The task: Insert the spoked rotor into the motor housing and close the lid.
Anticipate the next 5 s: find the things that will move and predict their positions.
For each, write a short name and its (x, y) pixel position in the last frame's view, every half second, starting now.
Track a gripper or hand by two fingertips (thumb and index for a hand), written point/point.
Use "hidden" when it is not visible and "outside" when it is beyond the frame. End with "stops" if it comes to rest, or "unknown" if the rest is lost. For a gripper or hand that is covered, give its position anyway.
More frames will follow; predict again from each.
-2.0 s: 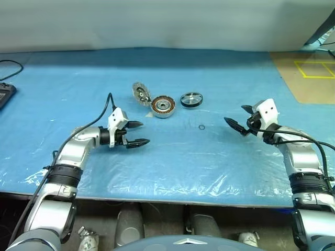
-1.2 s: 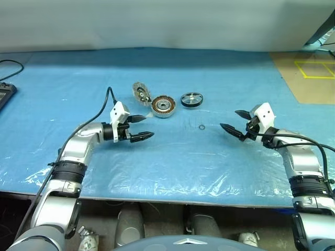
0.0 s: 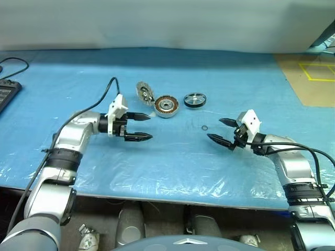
motor housing with copper coils: (166, 106) (166, 106) (168, 106) (170, 107) (170, 107) (170, 109) (167, 111) (166, 118) (170, 138) (171, 142) (171, 136)
round lid with circuit board: (145, 93) (145, 93) hidden hidden hidden hidden hidden (157, 92) (165, 109) (170, 112) (171, 107)
left gripper: (151, 118)/(153, 136) (167, 105)/(161, 123) (169, 106)/(158, 121) (170, 107)/(157, 121) (173, 109)/(162, 123) (170, 110)/(165, 119) (169, 112)/(164, 120) (174, 117)/(165, 122) (170, 135)/(161, 139) (171, 139)/(160, 143) (175, 134)/(161, 140)
right gripper: (219, 120)/(207, 134) (216, 124)/(203, 139) (222, 129)/(209, 144) (231, 127)/(218, 143) (233, 127)/(220, 143) (238, 127)/(225, 143) (239, 123)/(225, 140) (238, 123)/(222, 138) (234, 127)/(218, 140) (233, 127)/(217, 140) (232, 124)/(216, 138)

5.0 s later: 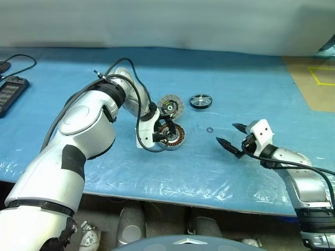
small dark ring washer: (210, 130) (210, 130) (210, 129) (210, 129) (206, 128) (189, 125) (174, 130) stops
left gripper: (175, 134)/(161, 140) (176, 122)/(157, 133) (157, 128)/(146, 150) (152, 136)/(149, 158) (155, 134)/(154, 156) (158, 138)/(157, 159) (150, 133)/(149, 155) (150, 133)/(150, 155) stops
right gripper: (232, 124)/(216, 138) (219, 123)/(205, 136) (215, 122)/(202, 134) (213, 125)/(206, 131) (207, 126)/(203, 130) (190, 121)/(187, 127) (175, 127)/(173, 134) (173, 129)/(170, 134) (172, 127)/(169, 135) (171, 125)/(168, 134) (171, 127)/(169, 130)

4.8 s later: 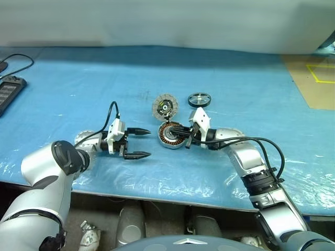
right gripper: (172, 128)/(170, 131) (170, 125)/(168, 129) (168, 123)/(165, 126) (170, 127)/(168, 129) (171, 130)/(169, 133) (173, 131)/(171, 134) (178, 124)/(177, 126) (194, 119)/(192, 121) (200, 119)/(198, 121) stops
human hand: outside outside outside (333, 226)/(329, 210) outside outside outside (285, 118)/(272, 119) (223, 125)/(214, 128) (177, 127)/(171, 127) (185, 120)/(180, 118)

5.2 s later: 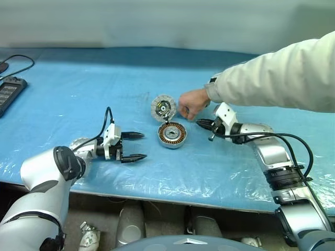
small dark ring washer: hidden (188, 120) (188, 120) (187, 120) (187, 120) (182, 125) (173, 129) (172, 131) (172, 132) (174, 133) (174, 133)
right gripper: (198, 120)/(196, 122) (198, 120)/(197, 122) (195, 120)/(193, 122) (191, 119)/(189, 122) (187, 118)/(184, 122) (182, 122)/(179, 127) (174, 126)/(170, 132) (173, 128)/(169, 133) (172, 129)/(169, 134) (172, 125)/(169, 137) (173, 123)/(171, 132)
human hand: (189, 119)/(185, 117) (225, 79)/(221, 77) outside outside outside outside outside outside outside outside outside

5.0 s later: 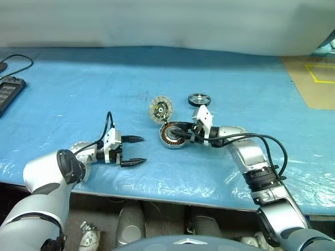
spoked rotor: (199, 100) (199, 100) (199, 100) (200, 102) (200, 103) (198, 111) (188, 123) (176, 128) stops
left gripper: (144, 139)/(147, 159) (147, 138)/(149, 158) (147, 136)/(151, 156) (147, 137)/(151, 157) (148, 138)/(151, 158) (148, 138)/(151, 159) (150, 139)/(152, 160) (152, 139)/(153, 160) stops
right gripper: (173, 123)/(171, 132) (205, 83)/(198, 93) (204, 94)/(197, 102) (204, 97)/(198, 104) (204, 99)/(199, 106) (202, 106)/(198, 114) (191, 118)/(188, 126) (178, 123)/(177, 132) stops

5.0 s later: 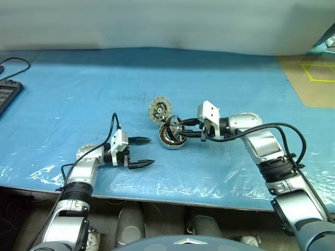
spoked rotor: (175, 129) (175, 129) (176, 128) (173, 132) (172, 134) (172, 134) (170, 133) (175, 133) (175, 135) stops
left gripper: (152, 140)/(155, 161) (151, 140)/(154, 161) (150, 139)/(154, 160) (149, 139)/(154, 160) (149, 139)/(153, 159) (148, 136)/(152, 157) (141, 118)/(150, 134) (139, 115)/(149, 130) (138, 115)/(148, 129) (140, 106)/(148, 114) (160, 98)/(163, 104)
right gripper: (178, 123)/(177, 133) (178, 123)/(177, 133) (179, 122)/(178, 133) (178, 121)/(178, 136) (173, 117)/(169, 132) (169, 128)/(166, 132) (168, 126)/(165, 130) (173, 126)/(170, 131) (171, 124)/(167, 133) (176, 116)/(171, 126) (186, 127)/(183, 130)

